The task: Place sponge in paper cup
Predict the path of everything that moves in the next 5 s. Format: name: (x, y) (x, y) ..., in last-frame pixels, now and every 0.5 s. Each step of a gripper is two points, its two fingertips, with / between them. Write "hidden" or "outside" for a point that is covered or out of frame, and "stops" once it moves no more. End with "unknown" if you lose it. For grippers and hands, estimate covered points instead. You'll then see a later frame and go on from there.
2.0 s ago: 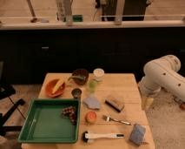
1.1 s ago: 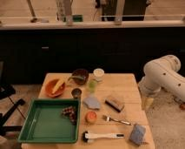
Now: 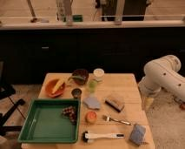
robot's right gripper: (142, 109)/(137, 88) (143, 117)/(131, 95) (147, 123)/(132, 101) (147, 122)/(132, 101) (144, 126)/(127, 107) (142, 132)/(124, 115) (143, 138)/(126, 120) (144, 141)/(126, 124) (145, 141)/(127, 124) (145, 142)/(128, 125) (143, 140)/(129, 125)

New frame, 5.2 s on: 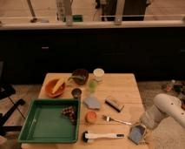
blue sponge: (136, 134) (136, 134) (138, 131) (137, 122) (133, 112) (131, 107) (129, 105) (124, 101) (120, 96) (115, 90) (113, 88)
robot's right gripper: (140, 137)/(131, 127) (136, 132)/(135, 131) (138, 129)/(137, 128) (138, 120)/(137, 119) (132, 109)/(132, 108) (130, 105)/(130, 104) (130, 105)/(130, 104) (124, 99)/(124, 98) (119, 92)/(118, 91) (115, 87)/(114, 86) (114, 86)/(113, 85)

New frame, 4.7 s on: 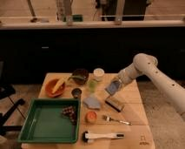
blue sponge: (113, 88) (114, 88) (113, 88) (108, 83) (103, 78) (100, 74) (98, 72) stops
robot's right gripper: (113, 86)/(113, 85) (114, 86)/(113, 85) (113, 86)/(113, 85) (105, 80)/(105, 79) (103, 77)/(103, 76) (100, 73)/(100, 72) (98, 71)/(98, 70) (98, 71)/(98, 70) (99, 70)/(98, 69) (99, 72)/(98, 67) (101, 76)/(96, 63)

